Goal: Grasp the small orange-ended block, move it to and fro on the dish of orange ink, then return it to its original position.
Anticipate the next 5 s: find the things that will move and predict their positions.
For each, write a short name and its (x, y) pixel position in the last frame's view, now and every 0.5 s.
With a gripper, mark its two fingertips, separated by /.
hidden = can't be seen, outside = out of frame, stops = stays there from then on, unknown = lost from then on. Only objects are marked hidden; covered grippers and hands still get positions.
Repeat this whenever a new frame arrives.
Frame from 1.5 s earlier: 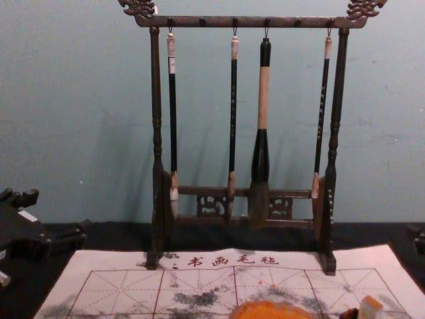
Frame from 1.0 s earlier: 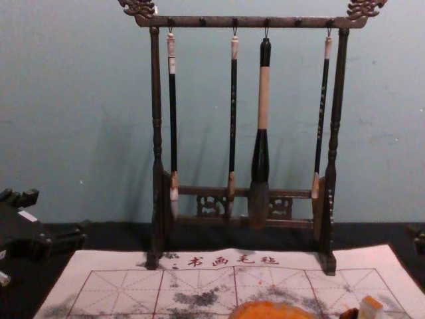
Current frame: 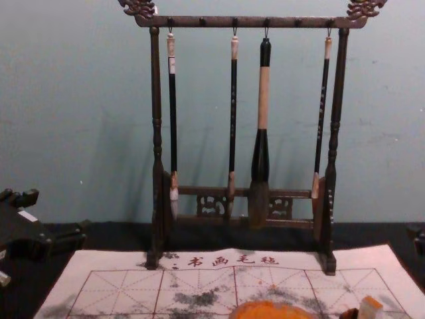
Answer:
robot's right gripper: (413, 229)/outside (413, 229)/outside (415, 216)/outside (394, 221)/outside (368, 291)/(414, 257) outside/(400, 289) outside/(392, 299) outside/(393, 297) outside/(387, 299) (362, 317)/(378, 306) (371, 314)/(376, 311)

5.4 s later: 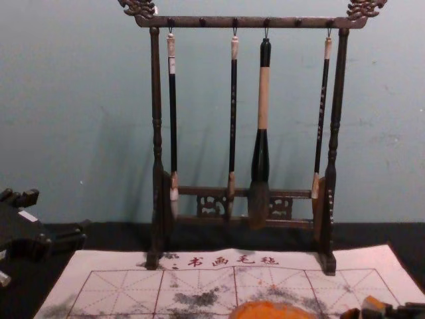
small orange-ended block: (371, 311) (373, 306) (375, 286) (360, 256) (322, 272) (290, 293) (272, 302) (264, 302) (274, 298) (294, 297) (296, 306)
robot's right gripper: (371, 314)/(376, 311) (375, 303)/(380, 300) (379, 273)/(384, 270) (365, 241)/(370, 238) (325, 260)/(329, 256) (290, 283)/(294, 278) (271, 295)/(275, 289) (262, 295)/(266, 290) (271, 286)/(275, 281) (294, 283)/(298, 279) (296, 298)/(299, 293)

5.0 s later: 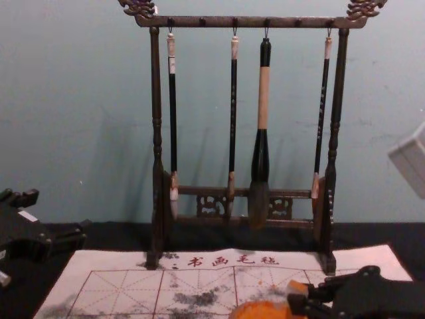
small orange-ended block: (296, 306) (281, 306) (281, 301) (280, 296) (294, 298) (300, 300) (287, 302) (274, 304) (277, 302) (285, 298) (294, 298)
robot's right gripper: (296, 298)/(299, 293) (281, 301)/(284, 296) (268, 294)/(272, 290) (276, 283)/(280, 278) (299, 283)/(302, 279) (303, 291)/(306, 287) (287, 299)/(290, 294) (272, 297)/(276, 292) (270, 291)/(274, 286) (280, 284)/(284, 279) (296, 286)/(299, 282)

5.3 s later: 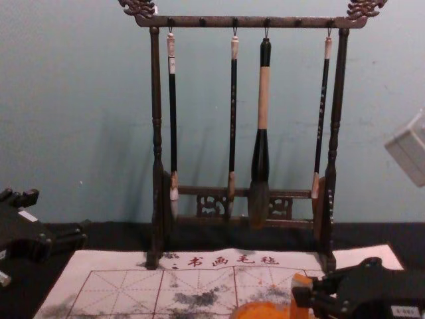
small orange-ended block: (300, 301) (288, 304) (273, 303) (286, 292) (325, 262) (357, 260) (384, 276) (385, 288) (371, 296) (363, 303) (359, 307)
robot's right gripper: (300, 291)/(304, 287) (286, 298)/(289, 293) (269, 294)/(273, 289) (281, 284)/(284, 279) (316, 255)/(320, 251) (382, 236)/(386, 232) (404, 260)/(407, 256) (388, 275)/(391, 270) (374, 283)/(377, 279) (364, 295)/(367, 291) (359, 306)/(362, 301)

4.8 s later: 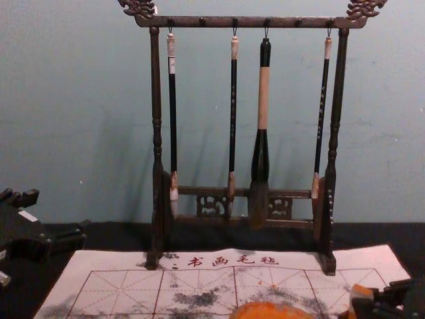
small orange-ended block: (359, 306) (360, 308) (360, 309) (360, 310) (369, 314) hidden hidden (371, 314) stops
robot's right gripper: (360, 303)/(363, 298) (359, 308)/(362, 303) (360, 309)/(363, 305) (360, 309)/(363, 305) (351, 316)/(364, 297) outside/(371, 288) (344, 298)/(378, 257) (405, 231)/outside outside outside outside

